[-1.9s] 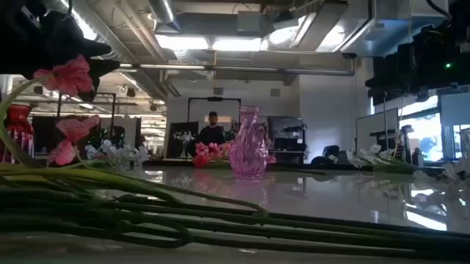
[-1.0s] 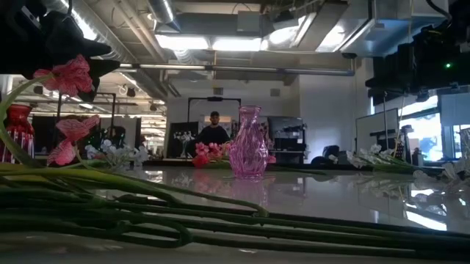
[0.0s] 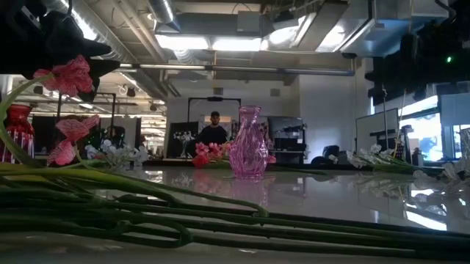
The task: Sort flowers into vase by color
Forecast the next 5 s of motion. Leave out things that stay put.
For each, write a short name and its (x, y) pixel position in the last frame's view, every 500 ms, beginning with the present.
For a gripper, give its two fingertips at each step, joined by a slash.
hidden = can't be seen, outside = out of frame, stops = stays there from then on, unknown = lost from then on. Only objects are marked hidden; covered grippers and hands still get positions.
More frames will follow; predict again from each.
pink flower bunch: (242, 157) (242, 157) (242, 157) (242, 157) (242, 157) (242, 157) (240, 125) (242, 65) (245, 20) (247, 23) (246, 28)
robot's right gripper: (361, 75)/(361, 75) (352, 32)/(352, 33) (295, 41)/(295, 41) (250, 83)/(254, 86) (249, 143)/(263, 147) (251, 164)/(259, 165) (249, 143)/(249, 143) (230, 50)/(230, 51) outside outside outside

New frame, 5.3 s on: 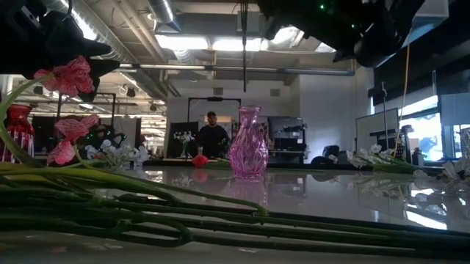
pink flower bunch: (244, 31) (242, 38) (235, 41) (232, 43) (236, 46) (241, 49) (243, 52) (240, 53) stops
white flower bunch: (446, 177) (446, 177) (446, 177) (446, 177) (446, 177) (446, 177) (446, 177) (446, 177) (449, 175) (439, 130) (411, 55)
robot's right gripper: outside (230, 3)/(230, 3) (222, 27)/(222, 27) (221, 35)/(219, 43) (232, 44)/(230, 56) (283, 70)/(280, 80) (402, 23)/(400, 53) outside outside outside (365, 24)/(367, 25)

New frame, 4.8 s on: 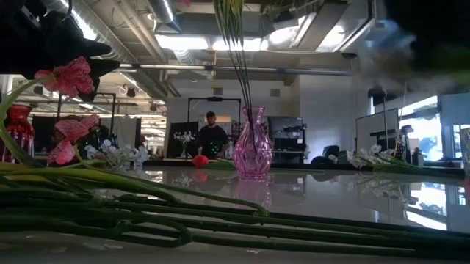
white flower bunch: (420, 67) (398, 35) (415, 32) (433, 29) (450, 26) (446, 29) (428, 42) (425, 51) (421, 63) (413, 66) (409, 67)
clear glass vase: (466, 150) (466, 150) (467, 150) (467, 150) (468, 150) (464, 150) (451, 150) (441, 150) stops
robot's right gripper: (400, 66)/(401, 67) (378, 19)/(379, 20) outside (432, 3)/(431, 4) outside outside outside (419, 11)/(415, 15) (466, 33)/(438, 52) outside/(418, 0) outside

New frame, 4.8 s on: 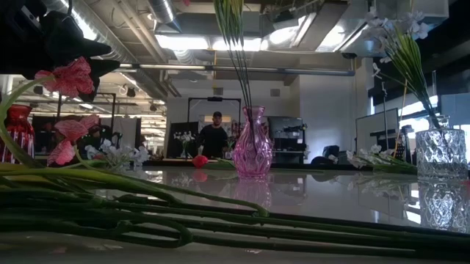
white flower bunch: (383, 161) (383, 161) (383, 161) (383, 161) (383, 161) (383, 161) (377, 152) (367, 137) (357, 121) hidden hidden
robot's right gripper: outside outside (344, 55)/(362, 58) (350, 88)/(367, 85) (369, 127)/(390, 121) (372, 137)/(394, 130) (386, 164)/(410, 157) (395, 172)/(404, 170) (367, 146)/(368, 146) (321, 61)/(322, 61) outside

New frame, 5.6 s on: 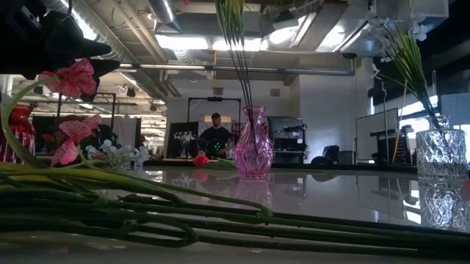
white flower bunch: hidden hidden (397, 6) (402, 15) (411, 16) (415, 22) (413, 23) hidden hidden hidden hidden
robot's left gripper: (118, 64)/(110, 51) (118, 64)/(110, 51) (118, 64)/(110, 51) (119, 64)/(110, 51) (119, 64)/(110, 51) (119, 64)/(111, 51) (119, 64)/(111, 51) (119, 64)/(111, 51) (119, 64)/(111, 51) (119, 64)/(111, 51) outside
robot's right gripper: outside outside outside outside outside outside (409, 4)/(408, 4) outside outside outside outside

